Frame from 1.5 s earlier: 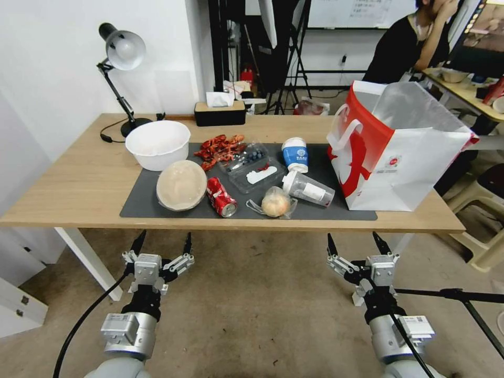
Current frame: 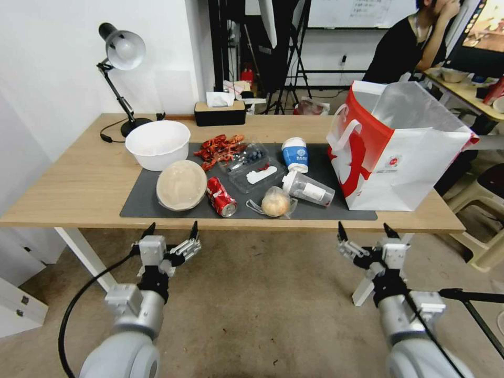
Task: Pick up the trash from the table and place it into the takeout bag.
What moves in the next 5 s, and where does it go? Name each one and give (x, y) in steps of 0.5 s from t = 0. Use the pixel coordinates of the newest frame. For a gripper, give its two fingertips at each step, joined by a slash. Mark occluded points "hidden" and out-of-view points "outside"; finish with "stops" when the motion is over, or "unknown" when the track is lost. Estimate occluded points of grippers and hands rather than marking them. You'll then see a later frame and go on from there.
bun in clear plastic bag: (275, 204) (275, 204) (275, 204) (275, 204) (275, 203) (275, 202) (276, 178) (400, 91) (412, 109) hidden hidden
robot's left gripper: (158, 223)/(198, 221) (164, 216)/(203, 213) (163, 214)/(202, 212) (155, 216)/(194, 213) stops
robot's right gripper: (385, 223)/(342, 221) (387, 207)/(345, 202) (351, 197)/(313, 198) (303, 202)/(272, 206) (291, 201)/(265, 203) (283, 201)/(275, 201) (282, 177)/(281, 177) (403, 90)/(402, 90) (424, 110)/(416, 106) (441, 101)/(412, 86) (401, 113)/(359, 113)

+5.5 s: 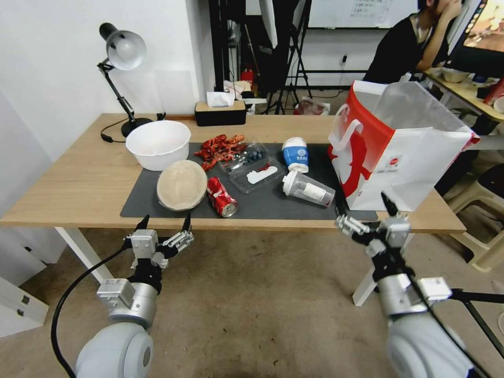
clear plastic cup with white lid: (308, 189) (308, 189) (308, 189) (308, 189) (308, 189) (308, 189) (306, 190) (304, 192) (321, 133) (384, 66) (424, 74)
robot's right gripper: (382, 192)/(338, 194) (374, 217)/(332, 217) (365, 186)/(328, 190) (339, 176)/(310, 189) (334, 186)/(308, 201) (330, 182)/(305, 197) (320, 189)/(298, 203) (314, 198)/(304, 204) (314, 149)/(311, 150) (402, 69)/(401, 69) (424, 93)/(415, 93)

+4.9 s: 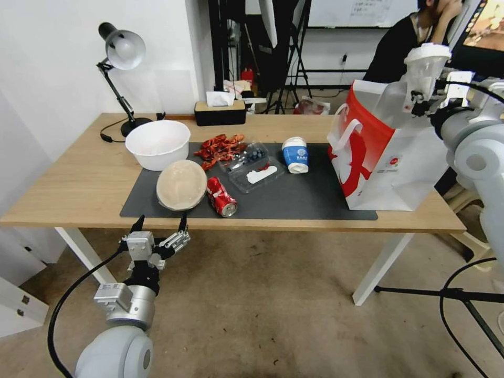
blue and white paper cup: (295, 155) (295, 155) (295, 155) (295, 155) (295, 155) (295, 155) (295, 155) (295, 155) (295, 154) (295, 153) (307, 139)
robot's left gripper: (146, 217)/(185, 214) (145, 217)/(185, 214) (144, 217)/(184, 214) (145, 217)/(184, 214) (144, 218)/(184, 215) (143, 218)/(183, 215) (141, 217)/(181, 214) (136, 218)/(176, 214) stops
robot's right gripper: (423, 92)/(416, 92) (435, 79)/(404, 77) (389, 100)/(346, 109) (379, 175)/(333, 184) (379, 220)/(337, 221) (375, 203)/(334, 203) (345, 166)/(311, 164) (321, 156)/(290, 154) (314, 162)/(286, 160) (308, 160)/(285, 158) (301, 161)/(292, 160)

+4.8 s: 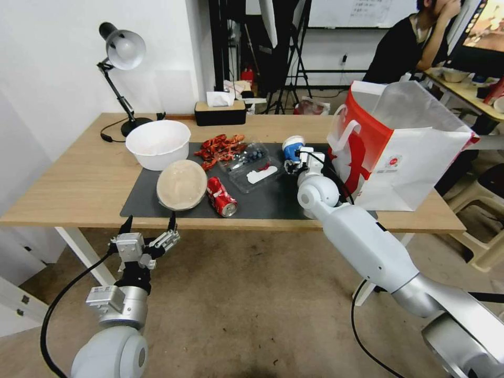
blue and white paper cup: (295, 153) (327, 119) (359, 86) (391, 53) (402, 68) hidden hidden hidden hidden hidden hidden
robot's left gripper: (134, 217)/(174, 213) (134, 217)/(174, 213) (135, 217)/(176, 213) (135, 216)/(176, 213) (136, 217)/(177, 213) (135, 217)/(176, 213) (136, 217)/(177, 214) (137, 217)/(177, 214) (138, 218)/(178, 215) (140, 207)/(181, 215) (156, 195)/(189, 217)
robot's right gripper: (302, 160)/(289, 159) (296, 147)/(292, 146) (299, 88)/(298, 88) (387, 61)/(384, 61) (413, 81)/(390, 82) (400, 53)/(359, 48) (365, 108)/(322, 117) (391, 175)/(345, 180) (389, 220)/(346, 221) (373, 210)/(331, 211) (369, 217)/(327, 219)

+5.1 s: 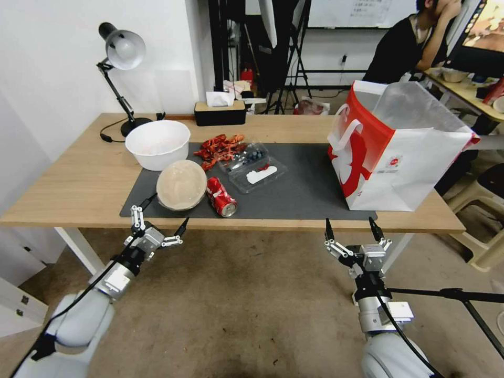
beige paper bowl: (182, 186) (182, 186) (181, 185) (181, 181) (185, 174) (206, 146) (233, 122) (269, 93) (317, 91) (366, 88) (410, 87)
robot's left gripper: (157, 195)/(188, 218) (158, 193)/(180, 219) (168, 196)/(177, 209) (175, 203)/(175, 203) (184, 197)/(184, 197) (201, 172)/(201, 172) (230, 141)/(230, 141) (266, 114)/(266, 114) (342, 76)/(342, 76) (377, 97)/(377, 97) (400, 107)/(400, 107)
robot's right gripper: (369, 218)/(327, 220) (372, 220)/(330, 221) (371, 221)/(330, 221) (372, 222)/(330, 222) (372, 223)/(331, 223) (378, 226)/(335, 226) (380, 223)/(338, 223) (380, 220)/(338, 220) (387, 221)/(345, 219) stops

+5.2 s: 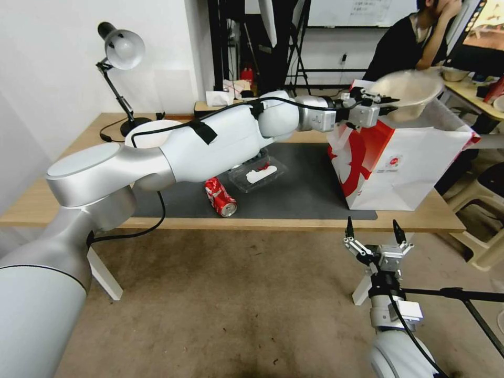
robot's left gripper: (399, 100)/(398, 106) (379, 72)/(383, 104) (297, 75)/(326, 102) (224, 98)/(256, 111) (178, 124)/(211, 133) (157, 158)/(192, 164) (151, 185)/(186, 189) (138, 209)/(174, 211) (141, 213)/(177, 216) (172, 195)/(206, 200) (185, 201)/(216, 199)
robot's right gripper: (393, 221)/(350, 218) (395, 219)/(351, 216) (393, 217)/(350, 215) (388, 215)/(344, 213) (384, 217)/(341, 216) (384, 219)/(341, 218) (388, 220)/(344, 218) (387, 221)/(344, 219) (386, 221)/(344, 219) (385, 221)/(343, 219) (382, 220)/(340, 218)

